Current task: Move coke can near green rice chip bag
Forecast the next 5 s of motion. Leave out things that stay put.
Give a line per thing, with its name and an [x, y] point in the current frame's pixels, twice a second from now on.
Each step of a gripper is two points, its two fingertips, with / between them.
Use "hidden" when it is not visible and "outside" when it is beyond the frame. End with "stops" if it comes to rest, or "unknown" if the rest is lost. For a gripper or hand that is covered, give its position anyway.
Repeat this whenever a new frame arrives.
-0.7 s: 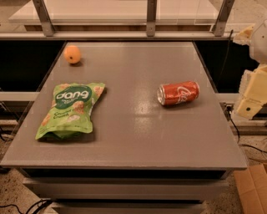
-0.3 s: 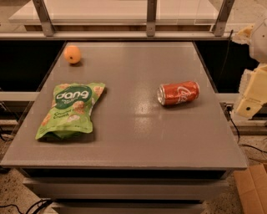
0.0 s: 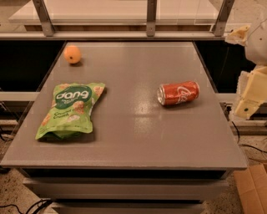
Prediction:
red coke can: [178, 93] [178, 93] [178, 93] [178, 93] [178, 93] [178, 93] [175, 89] [171, 83] [170, 82] [166, 83] [155, 91]
robot gripper: [225, 39]/[230, 120] [191, 50]/[212, 125] [165, 57]/[196, 125] [149, 61]/[184, 121] [145, 59]/[179, 114] [148, 58]/[179, 110] [153, 66]/[175, 103] [158, 73]/[171, 96] [158, 73]/[171, 94] [154, 74]/[170, 96] [141, 85]/[162, 106]

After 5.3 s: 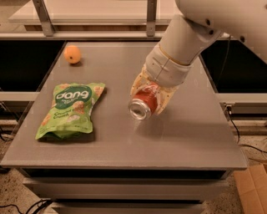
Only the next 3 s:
red coke can: [147, 99] [139, 97] [126, 96] [109, 94] [92, 92] [89, 95] [86, 98]
green rice chip bag: [70, 110] [70, 110] [70, 110] [70, 110] [70, 110] [64, 112] [58, 114]
robot gripper: [131, 94]/[156, 115] [124, 92]/[149, 113] [110, 92]/[137, 110] [93, 92]/[121, 105] [76, 93]/[106, 101] [73, 95]/[102, 104] [70, 98]/[98, 108]

